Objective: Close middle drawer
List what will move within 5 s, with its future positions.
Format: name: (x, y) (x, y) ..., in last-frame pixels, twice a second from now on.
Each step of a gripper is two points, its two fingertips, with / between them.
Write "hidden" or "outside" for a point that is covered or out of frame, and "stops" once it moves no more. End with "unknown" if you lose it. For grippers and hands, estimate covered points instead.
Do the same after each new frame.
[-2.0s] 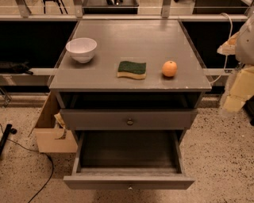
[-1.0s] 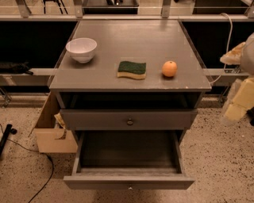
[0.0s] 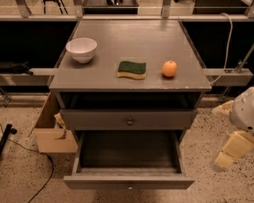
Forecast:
robot gripper: (213, 112)/(216, 168) (209, 114)/(211, 168) (197, 123)/(198, 170) (200, 128)/(198, 180) (206, 134)/(199, 194) (205, 136)/(195, 198) (198, 135)/(185, 193) (194, 148)/(178, 200) (192, 153)/(175, 201) (181, 157)/(169, 201) (168, 170)/(160, 201)

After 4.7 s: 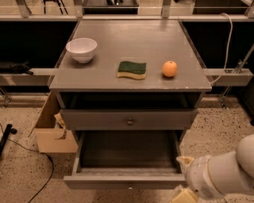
robot gripper: (177, 159)/(167, 201) (164, 176)/(156, 201) (150, 190)/(144, 201) (138, 196)/(134, 201) (134, 191)/(131, 201) (137, 192)/(133, 201) (145, 191)/(140, 201) (153, 188)/(147, 201) (164, 185)/(155, 201) (163, 186)/(154, 201) (161, 188)/(151, 201)

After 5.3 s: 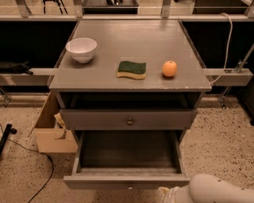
robot gripper: (159, 189)/(149, 201) (159, 188)/(149, 201) (158, 188)/(149, 201) (156, 185)/(148, 201) (155, 182)/(147, 201) (155, 181)/(147, 201) (158, 187)/(149, 201) (155, 191)/(148, 201) (152, 197)/(148, 201) (148, 201)/(148, 201) (146, 201)/(148, 201)

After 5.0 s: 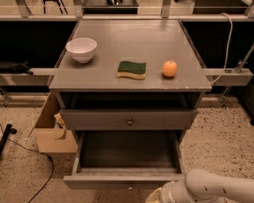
gray drawer with metal knob: (129, 159) (129, 159) (129, 159) (129, 159) (129, 153) (129, 147) stops
robot gripper: (146, 201)/(148, 201) (146, 201)/(148, 201) (146, 201)/(148, 201) (146, 195)/(145, 201) (149, 180)/(141, 201) (149, 173)/(139, 201) (148, 175)/(138, 201) (142, 177)/(138, 192) (137, 178)/(139, 182) (137, 178)/(139, 182) (139, 175)/(141, 178)

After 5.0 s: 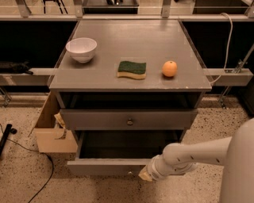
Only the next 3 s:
gray drawer with metal knob: (129, 147) (129, 145) (129, 142) stops
robot gripper: (139, 175)/(141, 178) (145, 167)/(147, 170) (148, 164)/(150, 167) (144, 165)/(146, 168) (140, 166)/(142, 169) stops

